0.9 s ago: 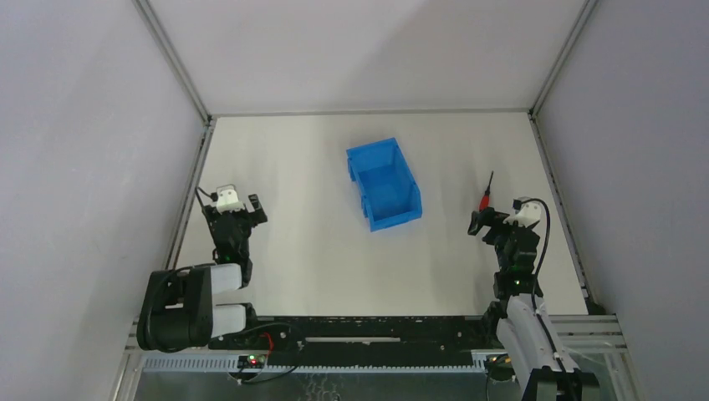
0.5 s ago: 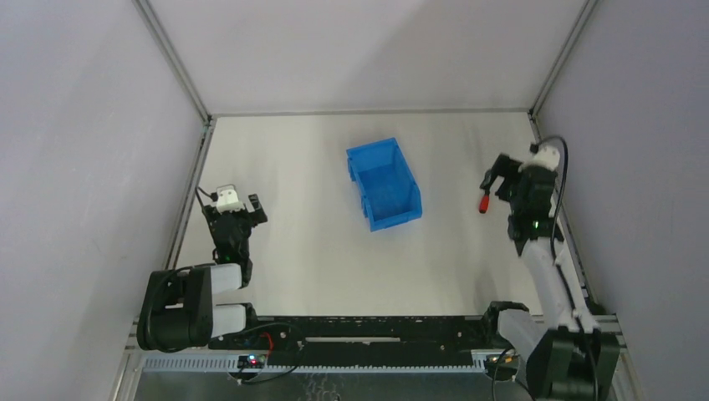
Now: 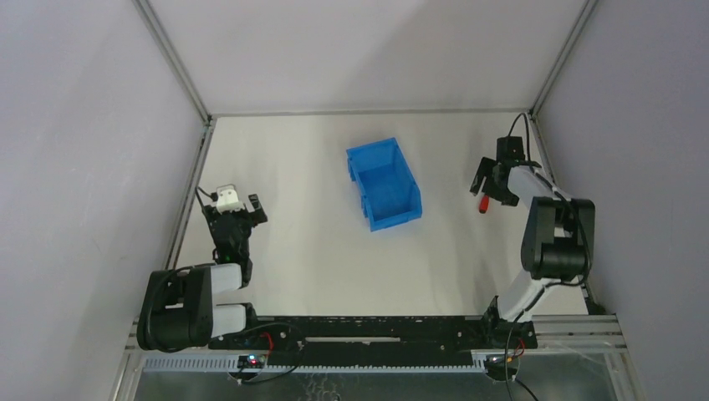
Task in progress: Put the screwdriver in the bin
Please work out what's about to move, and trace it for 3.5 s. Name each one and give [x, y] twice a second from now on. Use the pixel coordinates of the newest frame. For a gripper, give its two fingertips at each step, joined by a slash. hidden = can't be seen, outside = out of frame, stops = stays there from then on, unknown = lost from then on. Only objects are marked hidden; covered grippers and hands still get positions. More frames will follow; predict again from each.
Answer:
red-handled screwdriver: [486, 194] [486, 194] [490, 158] [418, 146] [395, 175] [387, 191] stops
right gripper: [473, 193]/[504, 203] [482, 197]/[490, 199] [484, 168]/[493, 171] [416, 162]/[427, 161] [393, 185]/[403, 183] [378, 196]/[405, 190] [385, 178]/[416, 175] [465, 162]/[501, 168]

